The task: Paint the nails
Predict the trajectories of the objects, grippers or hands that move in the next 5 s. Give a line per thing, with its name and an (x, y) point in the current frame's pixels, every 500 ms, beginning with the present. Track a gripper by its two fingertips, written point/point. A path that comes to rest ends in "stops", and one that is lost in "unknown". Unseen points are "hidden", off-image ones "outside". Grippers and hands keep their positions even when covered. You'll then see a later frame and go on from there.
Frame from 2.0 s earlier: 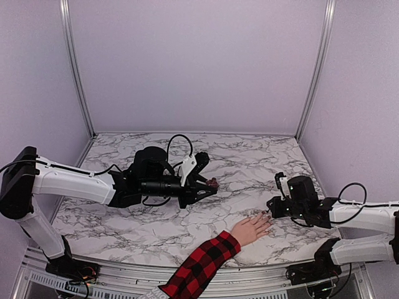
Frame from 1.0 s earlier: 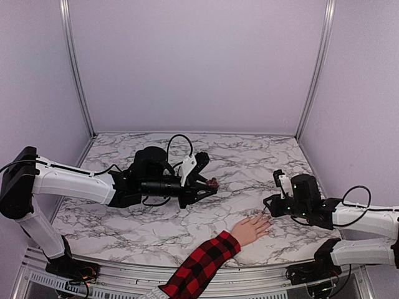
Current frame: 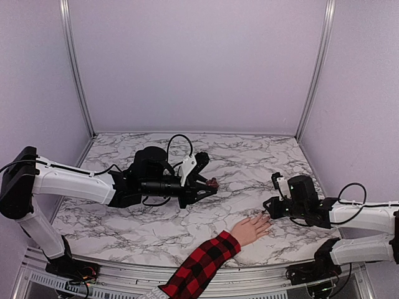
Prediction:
white cap with brush: (267, 207) (269, 204) (270, 201) (267, 206) (267, 207) (269, 206) (270, 206) (272, 200) (270, 204) (270, 205) (270, 201)
robot's right gripper: (265, 204)/(268, 203) (267, 204)/(270, 203) (268, 198)/(271, 198) (265, 203)/(267, 202) (265, 205)/(267, 204) (267, 203)/(270, 202) (268, 204)/(271, 203) (270, 197)/(273, 197) (267, 202)/(270, 202) (268, 204)/(271, 204) (268, 197)/(271, 196)

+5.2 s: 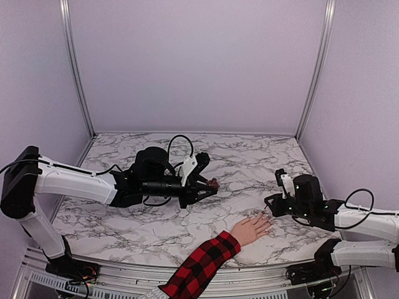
red nail polish bottle: (212, 185) (212, 185) (212, 185) (212, 185) (212, 185) (212, 185) (212, 185) (212, 185) (209, 184) (206, 191) (203, 197)
white cap with brush: (269, 202) (267, 207) (269, 206) (270, 202) (269, 203) (267, 206) (268, 206) (270, 205) (272, 197) (255, 176) (235, 161)
robot's left gripper: (213, 186)/(215, 191) (213, 186)/(215, 191) (213, 186)/(215, 191) (213, 186)/(215, 191) (213, 186)/(215, 191) (213, 186)/(215, 191) (213, 186)/(215, 191) (213, 186)/(215, 191) (210, 186)/(212, 190) (203, 189)/(205, 194) (206, 198)/(207, 204)
robot's right gripper: (266, 199)/(269, 199) (265, 204)/(268, 203) (267, 203)/(270, 202) (269, 198)/(272, 198) (266, 201)/(268, 201) (265, 204)/(268, 203) (266, 202)/(269, 202) (268, 203)/(271, 203) (271, 194)/(274, 193) (260, 165)/(262, 164) (232, 158)/(233, 155)

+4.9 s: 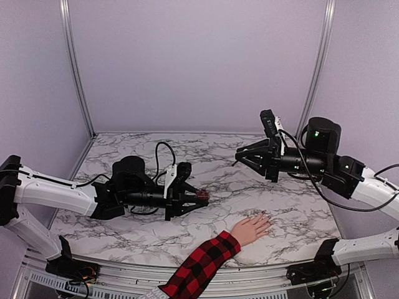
red nail polish bottle: (203, 196) (205, 201) (206, 202) (207, 202) (208, 201) (207, 202) (207, 202) (207, 200) (208, 202) stops
white cap with brush: (239, 158) (217, 179) (211, 186) (211, 187) (210, 189) (207, 192) (207, 192) (209, 191) (210, 193) stops
robot's left gripper: (206, 197)/(207, 203) (209, 202)/(209, 208) (210, 203)/(210, 209) (211, 203)/(211, 209) (212, 202)/(212, 208) (211, 202)/(212, 208) (211, 203)/(211, 209) (212, 200)/(213, 206) (212, 202)/(213, 208) (215, 204)/(214, 211) (215, 206)/(215, 212)
robot's right gripper: (236, 156)/(237, 153) (211, 181)/(211, 177) (206, 188)/(207, 184) (207, 189)/(207, 184) (205, 194)/(205, 190) (203, 196)/(204, 192) (203, 197)/(204, 193) (205, 199)/(208, 184) (214, 199)/(217, 181) (210, 202)/(210, 188) (210, 200)/(209, 195)

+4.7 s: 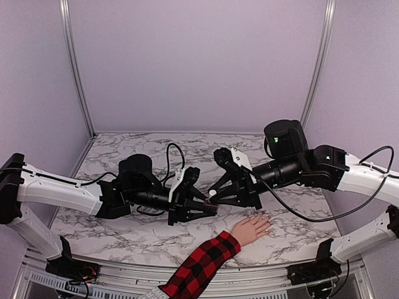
red nail polish bottle: (211, 206) (210, 200) (207, 188) (203, 177) (208, 191) (210, 206) (210, 209) (208, 200) (203, 182) (202, 174) (204, 176)
white cap with brush: (212, 197) (211, 191) (208, 179) (205, 168) (209, 182) (211, 195) (211, 199) (208, 190) (204, 172) (203, 165) (206, 166)
robot's left gripper: (215, 206)/(214, 212) (215, 202)/(215, 208) (209, 186)/(211, 191) (204, 177)/(207, 181) (212, 187)/(213, 193) (215, 207)/(214, 213) (215, 210)/(213, 216) (214, 201)/(214, 208) (206, 181)/(209, 186) (201, 171)/(205, 175) (211, 187)/(213, 193)
robot's right gripper: (210, 201)/(209, 193) (209, 196)/(209, 192) (205, 177)/(206, 174) (202, 168)/(206, 163) (207, 175)/(212, 160) (209, 197)/(207, 185) (207, 200)/(206, 196) (206, 193)/(206, 189) (201, 172)/(202, 169) (200, 165)/(207, 157) (207, 178)/(213, 163)

